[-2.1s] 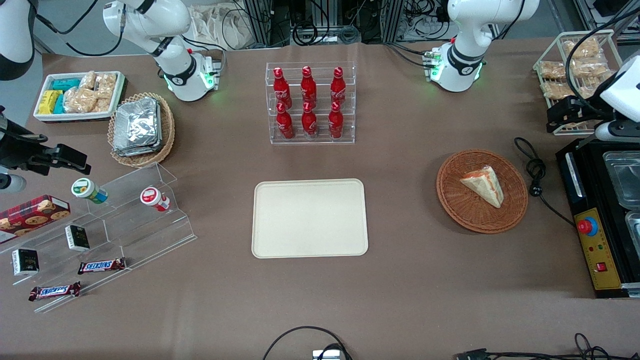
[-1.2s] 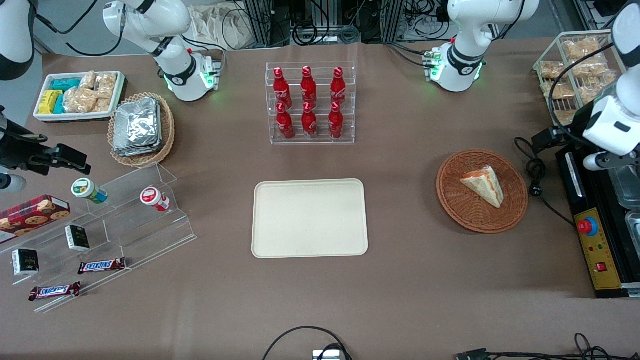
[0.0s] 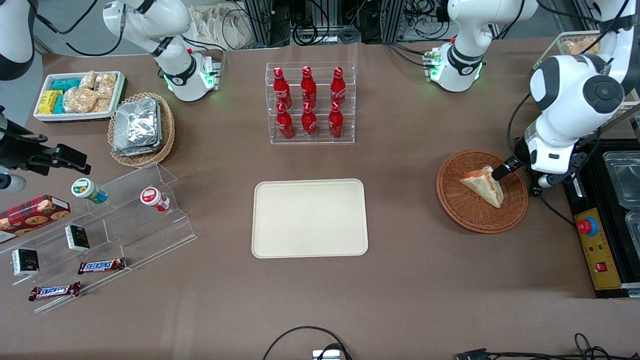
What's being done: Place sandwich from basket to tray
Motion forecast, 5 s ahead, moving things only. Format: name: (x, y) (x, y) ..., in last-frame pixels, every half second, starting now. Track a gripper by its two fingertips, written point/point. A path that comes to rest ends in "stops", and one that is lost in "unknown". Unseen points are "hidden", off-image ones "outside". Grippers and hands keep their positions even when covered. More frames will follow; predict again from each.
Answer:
triangular wrapped sandwich: (484, 186) (484, 186) (484, 186) (484, 186) (483, 186) (478, 186) (476, 183) (461, 189) (433, 188) (406, 193) (378, 198)
gripper: (496, 177)/(518, 161) (486, 185)/(505, 168) (486, 187)/(502, 169) (483, 191)/(497, 172) (482, 188)/(489, 179) (477, 184)/(481, 180) (474, 177)/(481, 174) (457, 177)/(465, 176) (430, 173)/(438, 172) (399, 174)/(407, 175) (374, 181)/(382, 181)

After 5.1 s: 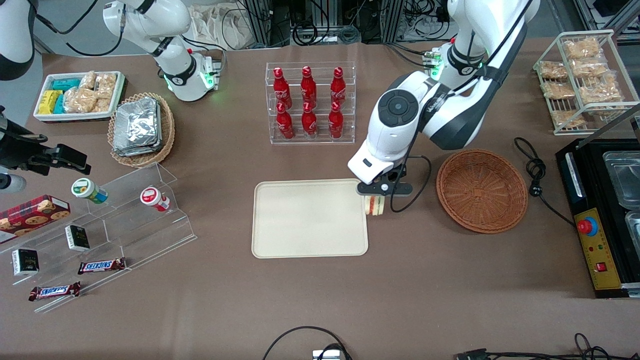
triangular wrapped sandwich: (374, 199) (359, 203) (349, 208) (345, 209) (343, 207) stops
gripper: (372, 182)/(380, 183) (357, 188)/(364, 188) (347, 195)/(354, 195) (342, 198)/(350, 199) (342, 199)/(349, 199) (340, 200)/(348, 201) (337, 199)/(347, 199) (337, 200)/(354, 201) (333, 205)/(361, 203) (364, 215)/(396, 207) (433, 214)/(469, 203)

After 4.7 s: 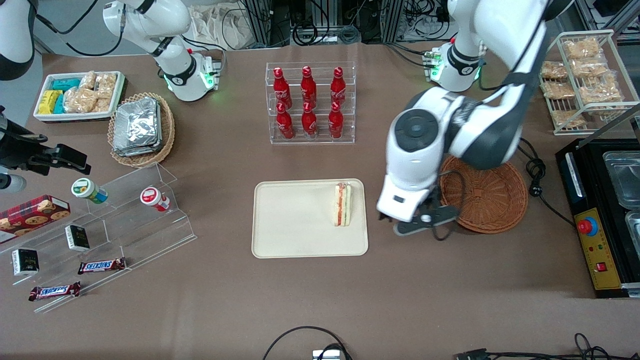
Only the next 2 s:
gripper: (391, 219)/(424, 208) (456, 209)/(494, 199) (493, 196)/(534, 190) (537, 170)/(582, 169) (551, 137)/(599, 137)

